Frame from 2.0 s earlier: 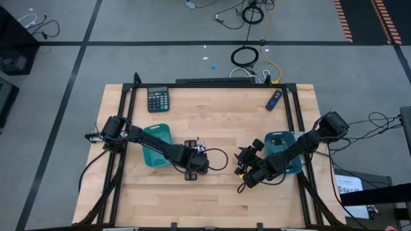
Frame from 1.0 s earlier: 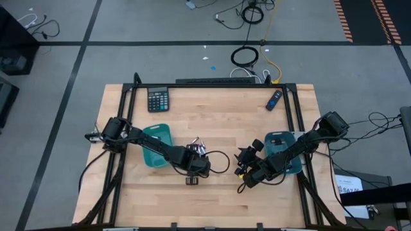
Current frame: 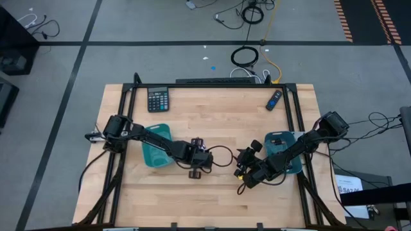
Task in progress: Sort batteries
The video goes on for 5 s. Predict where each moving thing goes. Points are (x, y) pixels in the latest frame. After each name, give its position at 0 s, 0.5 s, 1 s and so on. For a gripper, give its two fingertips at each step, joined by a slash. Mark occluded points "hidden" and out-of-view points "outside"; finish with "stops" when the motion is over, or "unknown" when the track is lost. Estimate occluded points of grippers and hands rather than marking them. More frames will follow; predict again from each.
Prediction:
robot's left gripper: (202, 157)/(202, 161) (203, 157)/(203, 159) (203, 154)/(203, 156) (165, 147)/(165, 149) (159, 140)/(163, 150) (191, 154)/(193, 164) (194, 156)/(195, 166) (198, 156)/(198, 162) (204, 156)/(204, 157) (180, 148)/(181, 149) (156, 143)/(158, 149)

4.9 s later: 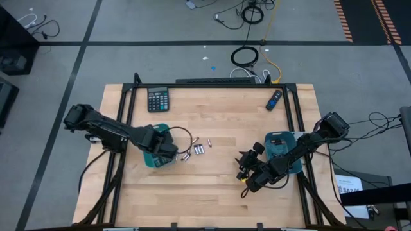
small silver battery: (209, 143) (213, 142) (216, 141) (219, 140) (223, 139) (228, 138) (233, 137) (237, 135) (242, 134) (245, 133) hidden
silver battery: (202, 149) (202, 149) hidden hidden hidden hidden hidden (221, 144) (235, 138) (243, 135) hidden
robot's left gripper: (156, 144)/(159, 148) (181, 144)/(184, 151) (195, 147)/(197, 153) (212, 133)/(213, 140) (204, 142)/(204, 149) (197, 149)/(195, 156) (197, 148)/(194, 155) (195, 151)/(195, 152) (194, 144)/(194, 146) (165, 147)/(166, 149) (158, 139)/(160, 145)
robot's right gripper: (235, 158)/(239, 152) (235, 158)/(239, 152) (235, 157)/(239, 152) (234, 155)/(238, 150) (237, 156)/(240, 150) (236, 155)/(240, 150) (235, 156)/(239, 150) (235, 156)/(239, 150) (240, 148)/(243, 144) (240, 142)/(241, 140) (264, 125)/(265, 123)

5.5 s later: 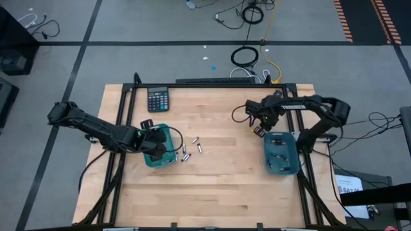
silver battery: hidden (250, 138) (239, 144) (229, 149) (220, 154) (211, 159) (209, 162) (209, 162) (213, 160) (218, 157) (222, 154)
robot's left gripper: (161, 135)/(162, 141) (161, 135)/(162, 141) (178, 136)/(180, 142) (192, 148)/(192, 154) (201, 157)/(201, 164) (198, 167)/(198, 173) (197, 171)/(196, 178) (199, 169)/(198, 176) (203, 161)/(202, 168) (196, 158)/(195, 164) (192, 160)/(192, 166)
robot's right gripper: (269, 127)/(270, 126) (265, 127)/(266, 125) (258, 132)/(259, 130) (244, 138)/(245, 137) (242, 163)/(242, 161) (243, 170)/(244, 169) (242, 171)/(243, 170) (243, 165)/(243, 164) (248, 157)/(249, 151) (248, 156)/(249, 152) (251, 155)/(251, 153)

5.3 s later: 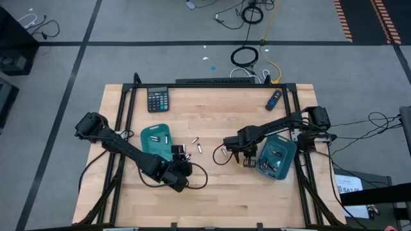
silver battery: (224, 152) (214, 151) (205, 150) (205, 147) (204, 147) (203, 148) (203, 147) hidden hidden (166, 153) (167, 153)
robot's left gripper: (190, 159)/(190, 166) (197, 151)/(199, 158) (205, 143)/(207, 150) (208, 144)/(209, 150) (209, 144)/(210, 150) (208, 142)/(209, 148) (209, 146)/(209, 147) (199, 141)/(200, 142) (165, 147)/(166, 151) (179, 137)/(183, 146) (195, 142)/(198, 151)
robot's right gripper: (248, 153)/(248, 152) (214, 146)/(214, 146) (206, 148)/(206, 148) (206, 146)/(206, 146) (205, 147)/(205, 147) (205, 150)/(205, 150) (204, 150)/(204, 149) (208, 150)/(209, 142) (219, 149)/(221, 143) (220, 151)/(221, 145) (228, 145)/(230, 139)

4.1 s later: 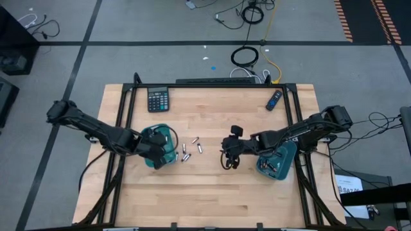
small silver battery: hidden hidden hidden hidden hidden (220, 142) (218, 147) (216, 151) hidden hidden hidden
robot's left gripper: (164, 146)/(166, 152) (183, 136)/(187, 145) (197, 143)/(200, 152) (199, 142)/(202, 151) (202, 147)/(204, 157) (217, 146)/(219, 157) (223, 148)/(224, 157) (223, 149)/(224, 154) (203, 139)/(204, 141) (159, 140)/(160, 142) (164, 138)/(169, 147)
robot's right gripper: (220, 150)/(221, 144) (220, 150)/(222, 144) (235, 144)/(237, 139) (239, 146)/(240, 141) (236, 145)/(236, 144) (221, 142)/(221, 141) (218, 150)/(218, 149) (216, 151)/(217, 149) (219, 141)/(220, 134) (230, 136)/(232, 129) (230, 142)/(232, 136)

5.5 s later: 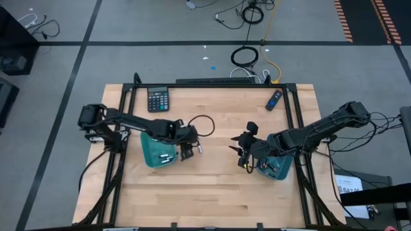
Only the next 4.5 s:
robot's left gripper: (188, 137)/(191, 145) (194, 136)/(196, 142) (193, 141)/(194, 142) (176, 139)/(176, 140) (164, 139)/(167, 145) (193, 142)/(195, 150) (198, 141)/(197, 148) (201, 141)/(199, 147) (201, 148)/(201, 150) (194, 152)/(194, 156)
robot's right gripper: (229, 145)/(231, 139) (228, 146)/(230, 140) (228, 146)/(230, 139) (228, 139)/(230, 133) (228, 136)/(230, 130) (227, 140)/(229, 134) (227, 142)/(229, 136) stops

